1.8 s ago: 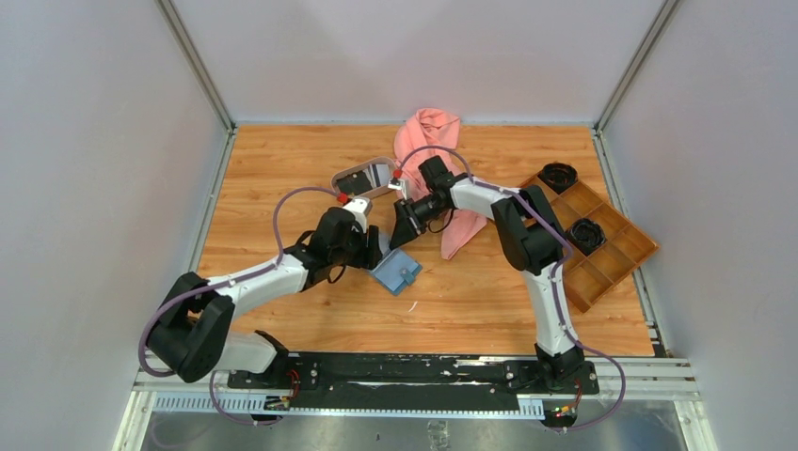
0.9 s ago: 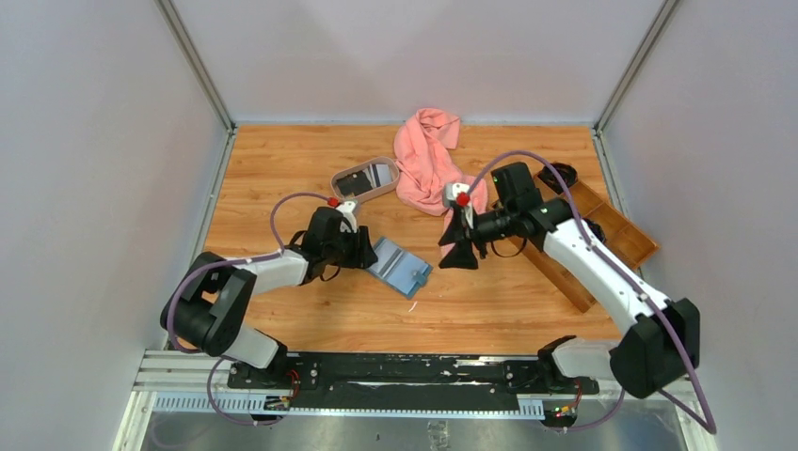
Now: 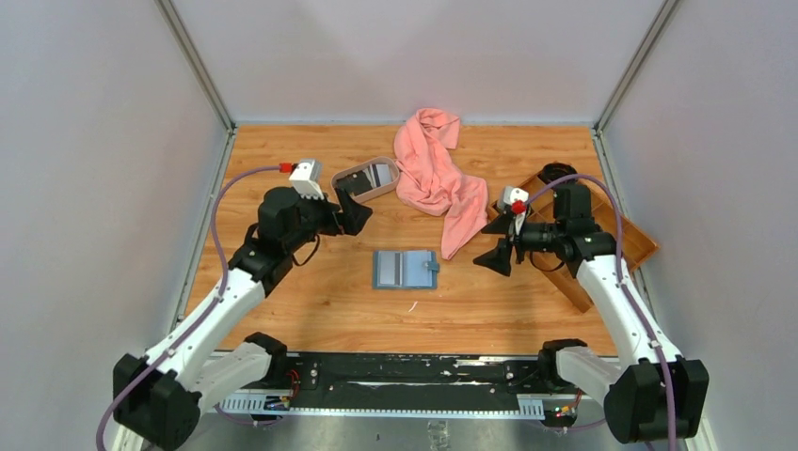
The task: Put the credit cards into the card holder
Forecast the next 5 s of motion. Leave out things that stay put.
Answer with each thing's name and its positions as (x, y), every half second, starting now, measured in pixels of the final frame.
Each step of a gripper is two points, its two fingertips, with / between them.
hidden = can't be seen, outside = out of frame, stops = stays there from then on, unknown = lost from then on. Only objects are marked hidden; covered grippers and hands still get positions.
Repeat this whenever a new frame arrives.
robot's left gripper: (340, 206)/(370, 209) (364, 170)/(387, 165) (370, 169)/(384, 166) (367, 176)/(380, 173) (371, 176)/(378, 175) (375, 173)/(375, 173) (373, 174)/(373, 174) (370, 167)/(370, 167) stops
robot's right gripper: (474, 260)/(481, 232) (479, 255)/(489, 231) (479, 240)/(490, 221) (478, 244)/(488, 228) (478, 244)/(488, 229) (478, 245)/(488, 229) (478, 245)/(488, 230) (476, 243)/(485, 230) (458, 219)/(465, 208) (396, 181)/(405, 178) (372, 168)/(383, 170)

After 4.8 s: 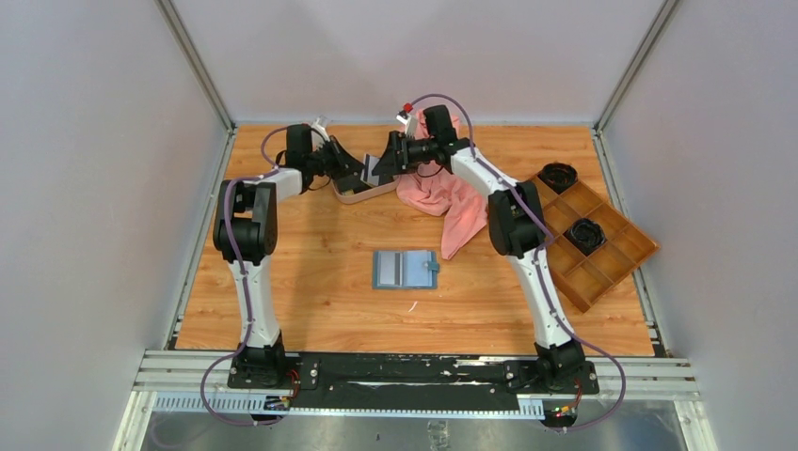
silver card with black stripe: (372, 169) (371, 169) (370, 168) (370, 166) (369, 162) (373, 161) (398, 185) (438, 245) (431, 261) (424, 268) (422, 269)
robot's left gripper: (363, 165)/(363, 165) (362, 167)/(362, 167) (361, 162)/(361, 162) (361, 161)/(361, 161) (360, 160)/(360, 160) (358, 164)/(362, 159) (333, 166)/(349, 158) (343, 229)/(356, 229) (378, 264)/(392, 279) (388, 264)/(400, 270) (408, 269)/(412, 273)
robot's right gripper: (373, 172)/(384, 173) (370, 161)/(385, 165) (365, 162)/(380, 169) (363, 161)/(377, 169) (366, 164)/(372, 169) (369, 165)/(369, 165) (401, 171)/(401, 171) (443, 250)/(443, 250) (440, 265)/(440, 265) (428, 274)/(428, 274) (426, 272)/(426, 272)

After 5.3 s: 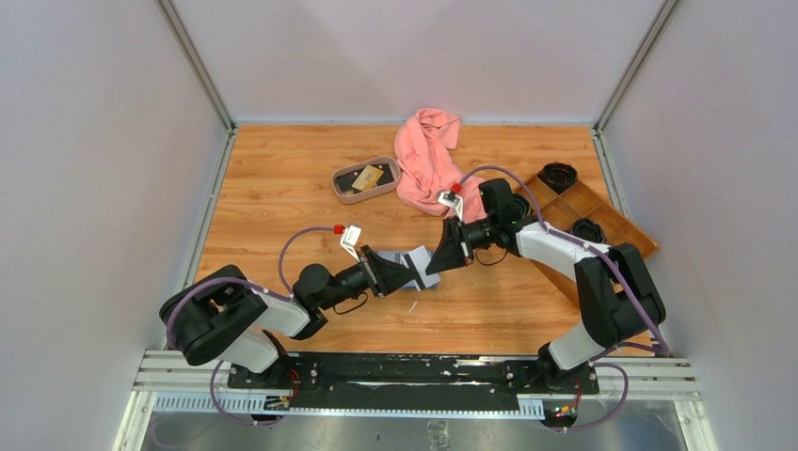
silver card with black stripe: (423, 268) (424, 273) (425, 279) (426, 287) (423, 281) (418, 268) (414, 264) (412, 264) (409, 268) stops
robot's left gripper: (417, 269)/(419, 271) (420, 272)/(420, 272) (423, 285)/(423, 285) (423, 288)/(423, 288) (379, 273)/(391, 278) (361, 281)/(376, 281) (363, 279)/(378, 279) (371, 278)/(380, 278) (372, 278)/(380, 278) stops
robot's right gripper: (426, 271)/(426, 271) (429, 272)/(426, 265) (432, 275)/(429, 267) (428, 274)/(428, 274) (426, 269)/(426, 269) (422, 251)/(422, 251) (423, 248)/(423, 248) (420, 252)/(420, 252) (416, 257)/(416, 257) stops

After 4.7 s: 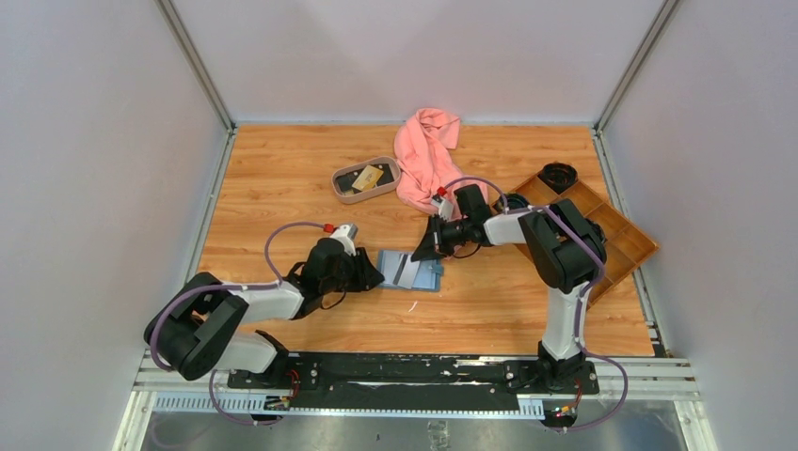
robot's left gripper: (374, 276)/(383, 276) (378, 275)/(387, 275) (376, 272)/(399, 274) (371, 270)/(401, 275) (375, 267)/(407, 275) (378, 268)/(411, 277) (379, 267)/(406, 274) (380, 267)/(404, 272) (384, 266)/(406, 269) (384, 268)/(410, 272) (375, 259)/(407, 266)
robot's right gripper: (412, 259)/(412, 259) (408, 258)/(408, 258) (406, 259)/(406, 259) (405, 260)/(405, 260) (405, 260)/(405, 260) (404, 260)/(405, 260) (403, 259)/(406, 261) (405, 255)/(411, 256) (416, 245)/(421, 242) (422, 248)/(424, 247) (428, 268)/(429, 267)

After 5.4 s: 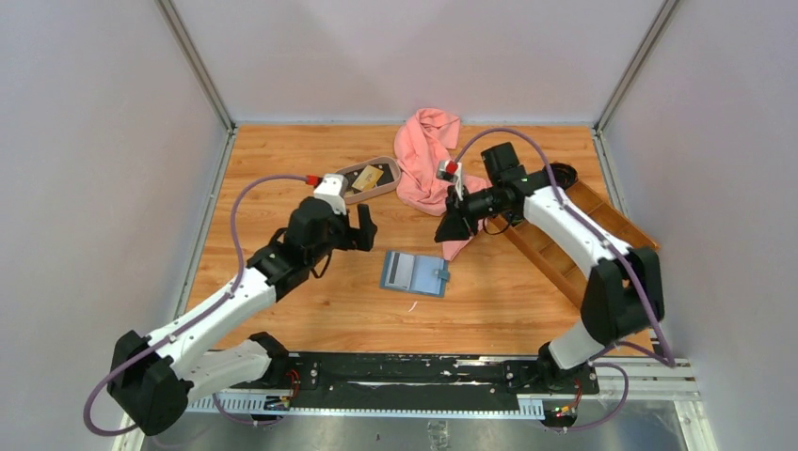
robot's left gripper: (342, 221)/(376, 227) (330, 185)/(365, 189) (336, 165)/(368, 170) (351, 169)/(374, 175) (358, 167)/(385, 176) (360, 171)/(383, 178) (362, 172)/(383, 178) stops
robot's right gripper: (435, 239)/(436, 235) (448, 234)/(450, 219) (460, 235)/(463, 223) (459, 241)/(461, 231) (458, 244)/(460, 235) (459, 246)/(460, 237) (459, 246)/(461, 237) (459, 247)/(461, 238) (454, 237)/(456, 229) (422, 192)/(426, 190) (393, 170)/(399, 172)

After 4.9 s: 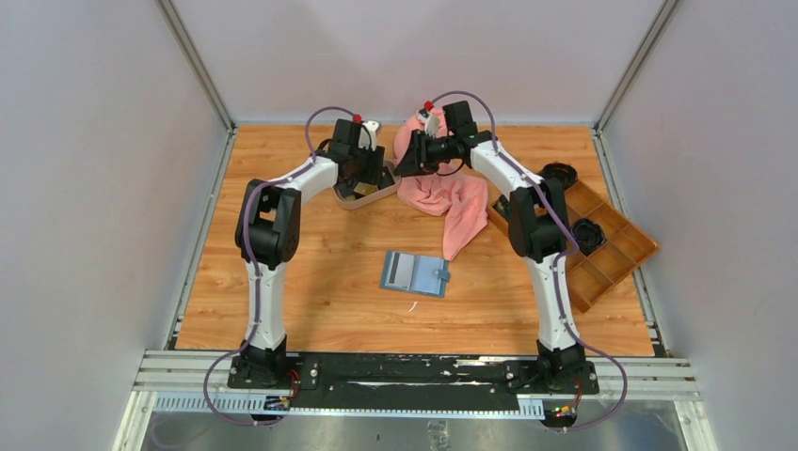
pink oval tray: (367, 184) (367, 184) (367, 186) (367, 186) (367, 186) (367, 186) (367, 186) (367, 186) (366, 187) (364, 199) (362, 211)
gold card: (365, 187) (367, 187) (366, 188) (360, 190) (356, 190) (355, 189) (355, 189) (355, 189) (355, 191) (352, 202) (349, 213)
robot's left gripper: (367, 175)/(382, 178) (369, 171)/(384, 175) (370, 171)/(384, 175) (373, 173)/(386, 177) (368, 173)/(380, 177) (332, 157)/(355, 164) (298, 169)/(335, 172) (310, 201)/(334, 191) (325, 192)/(338, 186) (335, 198)/(340, 196) (329, 219)/(331, 218)
robot's right gripper: (395, 173)/(401, 175) (390, 162)/(395, 166) (388, 165)/(394, 168) (380, 166)/(384, 168) (378, 170)/(382, 172) (379, 176)/(382, 175) (377, 180)/(379, 173) (384, 195)/(385, 187) (387, 203)/(389, 195) (388, 208)/(390, 200) (390, 215)/(391, 206)

